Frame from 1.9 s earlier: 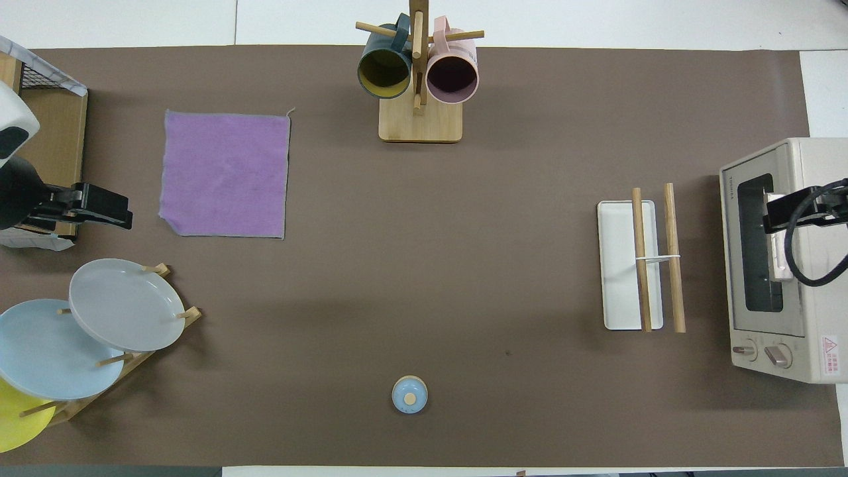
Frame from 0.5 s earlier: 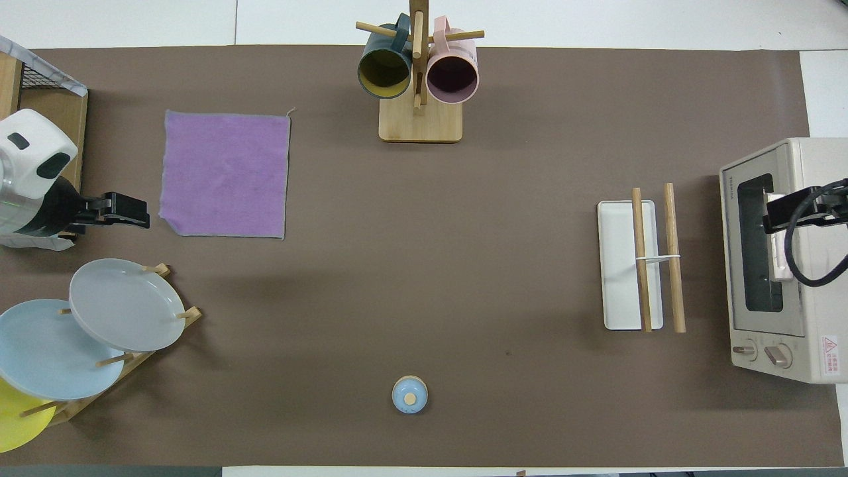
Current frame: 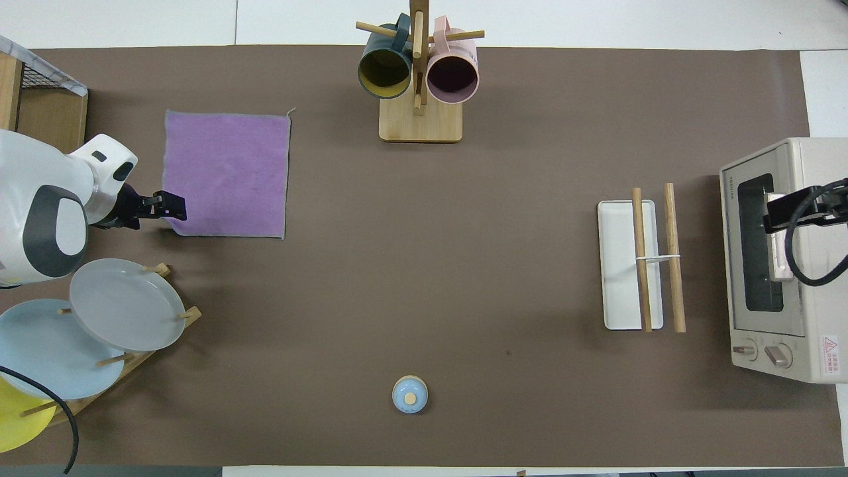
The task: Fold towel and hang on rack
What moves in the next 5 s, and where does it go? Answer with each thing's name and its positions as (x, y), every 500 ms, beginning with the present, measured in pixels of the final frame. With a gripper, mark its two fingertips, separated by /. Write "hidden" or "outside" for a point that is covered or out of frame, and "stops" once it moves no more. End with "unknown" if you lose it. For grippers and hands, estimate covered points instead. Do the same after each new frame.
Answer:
purple and grey towel: (225, 174) (225, 174) (225, 174) (225, 174) (225, 174) (226, 176) (264, 192) (270, 196) (275, 200) stops
robot's left gripper: (181, 213)/(137, 222) (181, 212)/(145, 222) (177, 215)/(152, 222) (172, 217)/(159, 221) (165, 218)/(165, 218) (165, 202)/(164, 202) (279, 243)/(278, 243) (285, 246)/(281, 245) (302, 250)/(263, 239) (305, 250)/(259, 237) (256, 217)/(206, 217)

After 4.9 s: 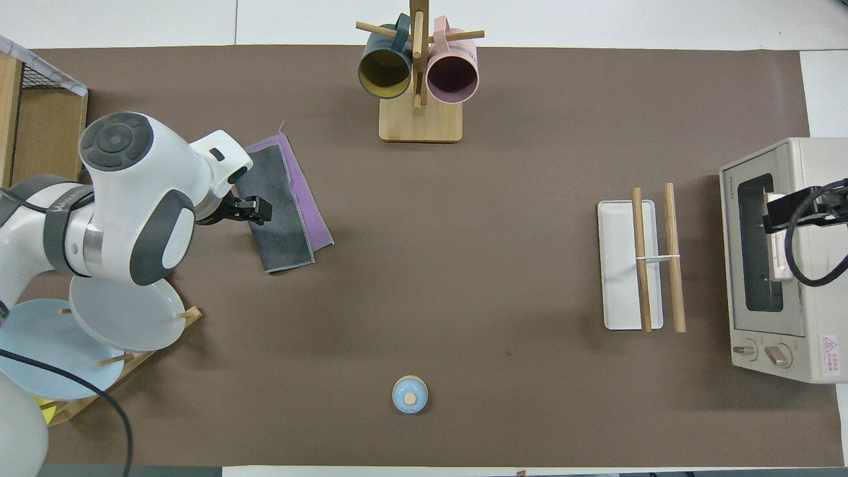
purple and grey towel: (280, 203) (280, 203) (280, 203) (280, 203) (280, 203) (281, 202) (280, 197) (280, 206) (306, 207) (369, 210) (433, 228)
robot's left gripper: (259, 218)/(208, 217) (266, 214)/(221, 221) (273, 220)/(237, 233) (276, 229)/(244, 242) (276, 233)/(255, 241) (266, 237)/(265, 237) (262, 225)/(261, 225) (262, 202)/(261, 203) (298, 189)/(298, 190) (352, 191)/(352, 192) (436, 203)/(436, 204)
robot's right gripper: outside/(772, 224) outside/(772, 224) outside/(772, 224) outside/(772, 224) outside/(772, 224) outside/(772, 224) outside/(772, 224) outside/(772, 224) (846, 221)/(768, 224) (785, 231)/(715, 231) (711, 248)/(662, 201)

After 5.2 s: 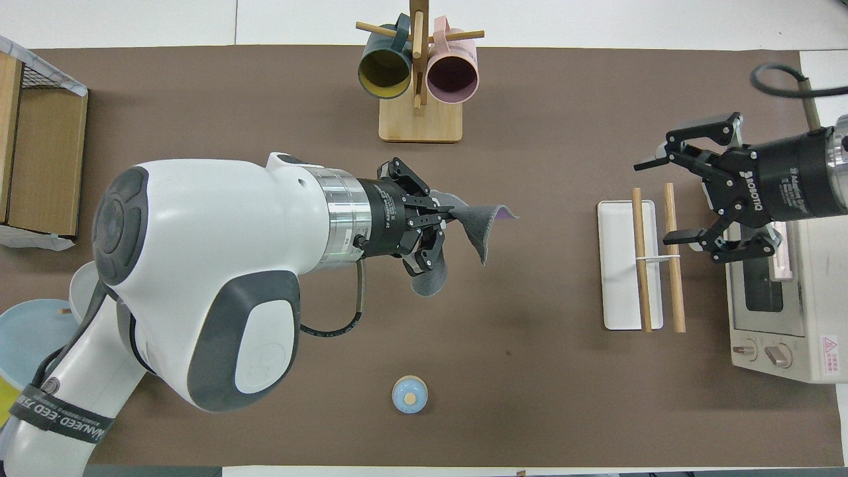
purple and grey towel: (453, 237) (472, 240) (473, 239) (472, 238) (469, 238) (493, 242) (515, 249) (574, 264) (623, 242) (646, 243) (666, 260)
robot's left gripper: (449, 212)/(449, 213) (468, 219)/(469, 220) (468, 219)/(469, 220) (468, 219)/(469, 220) (467, 219)/(468, 220) (467, 220)/(469, 225) (447, 190)/(465, 251) (348, 156)/(352, 223) (221, 150)/(201, 207) (152, 172)/(102, 203) (118, 195)/(50, 205)
robot's right gripper: (662, 234)/(637, 165) (511, 247)/(504, 172) (518, 269)/(512, 197) (509, 274)/(500, 208) (496, 244)/(494, 232) (508, 232)/(508, 231) (541, 245)/(540, 244) (610, 265)/(609, 265) (669, 241)/(668, 241) (701, 230)/(700, 231) (731, 241)/(730, 242)

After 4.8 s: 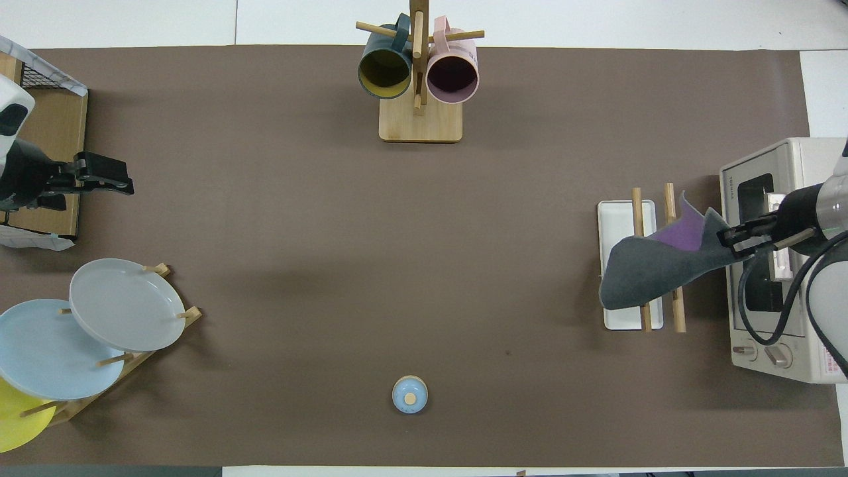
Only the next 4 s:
robot's left gripper: (127, 185)/(64, 201) (119, 205)/(51, 212) (123, 206)/(56, 213) (123, 205)/(56, 213) (122, 205)/(56, 212) (122, 202)/(55, 209) stops
robot's right gripper: (724, 236)/(724, 237) (738, 255)/(737, 255) (741, 257)/(731, 262) (771, 245)/(724, 271) outside/(785, 247) (840, 234)/(761, 237) (847, 229)/(768, 230) (844, 222)/(766, 223) (845, 221)/(767, 222)

